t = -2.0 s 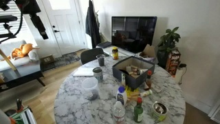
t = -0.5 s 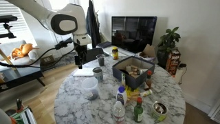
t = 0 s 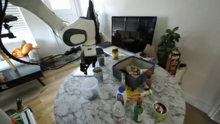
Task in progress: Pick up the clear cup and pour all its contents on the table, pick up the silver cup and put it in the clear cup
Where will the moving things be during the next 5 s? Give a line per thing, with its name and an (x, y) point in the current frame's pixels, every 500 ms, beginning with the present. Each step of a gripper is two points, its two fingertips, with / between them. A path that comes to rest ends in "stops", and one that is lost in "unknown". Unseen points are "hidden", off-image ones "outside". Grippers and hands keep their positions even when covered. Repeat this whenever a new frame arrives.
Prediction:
clear plastic cup: (90, 89) (90, 89) (90, 89) (90, 89) (91, 89) (92, 90) (90, 85) (88, 80) (86, 72) (85, 61) (86, 49)
green round lid: (92, 95) (92, 95) (92, 95) (92, 95) (92, 96) (94, 96) (93, 91) (92, 86) (93, 78) (95, 67) (97, 51)
small red toy: (92, 94) (92, 94) (92, 94) (92, 94) (93, 94) (94, 95) (92, 90) (91, 85) (91, 77) (93, 66) (94, 53)
gripper: (86, 75)/(94, 68) (86, 79)/(94, 73) (89, 80)/(97, 74) (93, 86)/(102, 81) (97, 89)/(101, 86) (99, 87)/(100, 87) (96, 77)/(96, 76) (92, 72)/(93, 72) (92, 66)/(92, 66) (91, 56)/(91, 56) (92, 45)/(92, 45)

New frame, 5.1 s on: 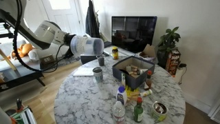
clear plastic cup: (87, 46) (84, 40) (83, 36) (88, 43) (97, 55) (101, 64) (98, 73) (95, 76) (91, 80) (88, 85) (88, 88)
green round lid: (97, 47) (82, 50) (70, 68) (68, 108) stops
small red toy: (94, 50) (87, 51) (80, 63) (78, 93) stops
gripper: (91, 42)/(91, 41) (87, 31)/(87, 31) (87, 32)/(88, 32) (92, 39)/(92, 38) (100, 51)/(101, 50) (103, 59)/(103, 59) (98, 68)/(99, 68) (95, 73)/(95, 73) (92, 74)/(92, 74) (90, 80)/(90, 80) (91, 82)/(91, 82)

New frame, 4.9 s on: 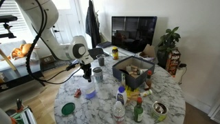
silver metal cup: (98, 74) (98, 74) (98, 74) (98, 74) (98, 74) (98, 74) (97, 74) (97, 68) (95, 64) (91, 63) (88, 67)
gripper: (90, 82)/(90, 82) (91, 83)/(92, 81) (92, 78)/(94, 72) (94, 72)/(95, 65) (94, 75)/(95, 69) (95, 76)/(96, 73) (96, 73)/(96, 73) (96, 67)/(96, 67) (94, 62)/(95, 61) (91, 61)/(91, 61) (88, 67)/(88, 67)

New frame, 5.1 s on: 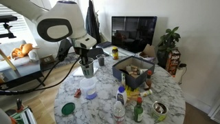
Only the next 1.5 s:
silver metal cup: (87, 68) (86, 76) (88, 83) (89, 87)
gripper: (88, 68)/(88, 67) (87, 75)/(87, 75) (89, 78)/(88, 74) (90, 77)/(88, 68)

